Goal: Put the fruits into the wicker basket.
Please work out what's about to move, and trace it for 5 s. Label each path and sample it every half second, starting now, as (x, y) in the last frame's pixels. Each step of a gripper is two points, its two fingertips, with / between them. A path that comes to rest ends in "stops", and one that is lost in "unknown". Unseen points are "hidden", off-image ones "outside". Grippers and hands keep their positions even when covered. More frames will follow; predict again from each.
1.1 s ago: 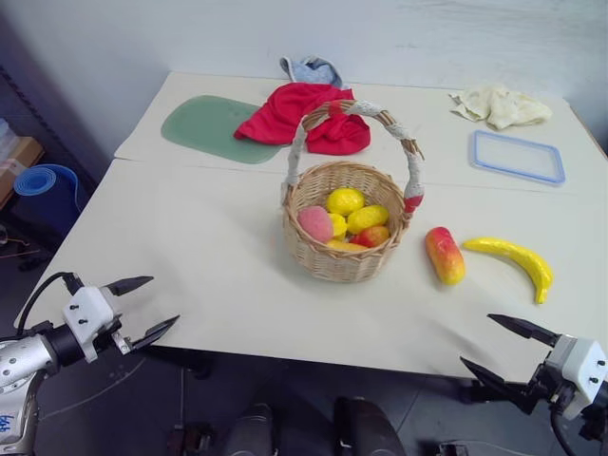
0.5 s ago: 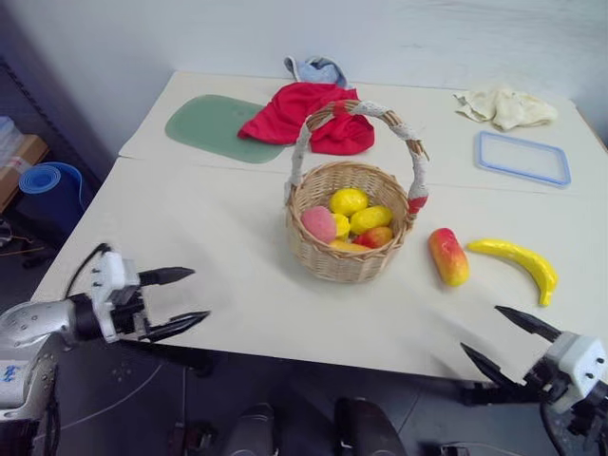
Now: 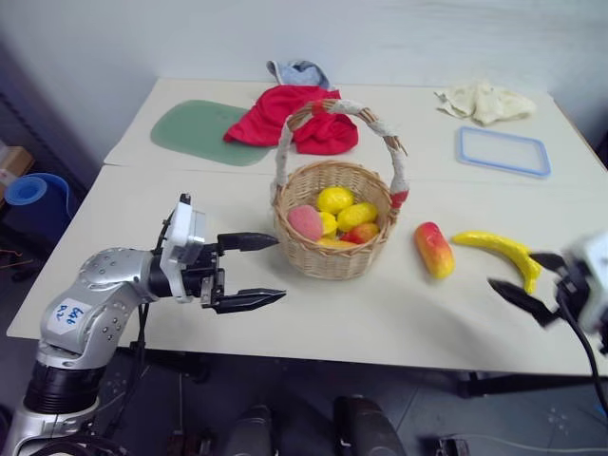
red-yellow mango: (445, 256) (460, 263) (443, 264) (386, 230) (364, 206) (364, 223) (354, 221) stops
yellow banana: (518, 259) (518, 259) (518, 259) (518, 259) hidden (518, 259) (518, 259) (518, 259) (502, 259) (419, 241) (342, 173)
left gripper: (280, 240)/(287, 293) (278, 233)/(290, 283) (264, 226)/(280, 273) (247, 211)/(265, 254) (252, 207)/(270, 251) (263, 204)/(279, 249) (288, 218)/(297, 265) (295, 214)/(308, 266) (279, 216)/(297, 265) (239, 223)/(260, 266) (230, 220)/(255, 260)
right gripper: (527, 256)/(487, 279) (459, 237)/(430, 254) (424, 241)/(404, 262) (369, 198)/(348, 228) (379, 181)/(352, 212) (441, 218)/(409, 258) outside (575, 257)/(538, 272) (522, 261)/(501, 270) (433, 236)/(416, 251) (365, 187)/(345, 196)

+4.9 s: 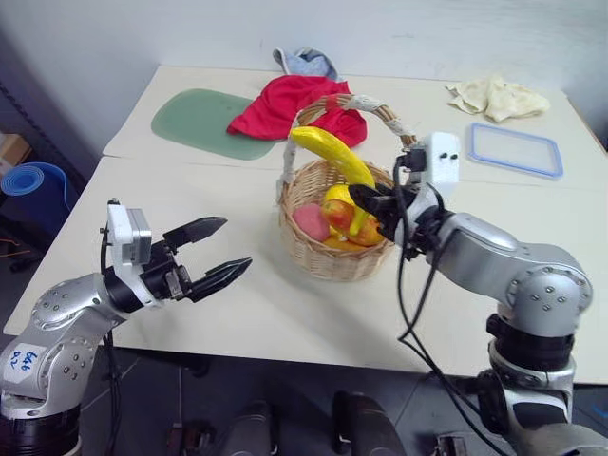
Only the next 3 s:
red-yellow mango: (354, 221) (354, 221) (354, 221) (376, 218) (485, 202) (557, 211) (573, 219)
yellow banana: (342, 166) (342, 201) (341, 202) (369, 200) (502, 186) (585, 208) (597, 224)
wicker basket: (347, 205) (347, 205) (347, 205) (373, 200) (488, 182) (558, 203) (572, 224)
left gripper: (228, 219)/(253, 259) (238, 221)/(262, 262) (253, 217)/(272, 260) (269, 215)/(282, 259) (291, 214)/(301, 259) (306, 213)/(313, 259) (308, 215)/(314, 260)
right gripper: (365, 182)/(348, 188) (368, 204)/(336, 230) (391, 179)/(369, 212) (421, 175)/(409, 201) (548, 181)/(536, 192) (606, 208)/(603, 214) (606, 224)/(601, 229)

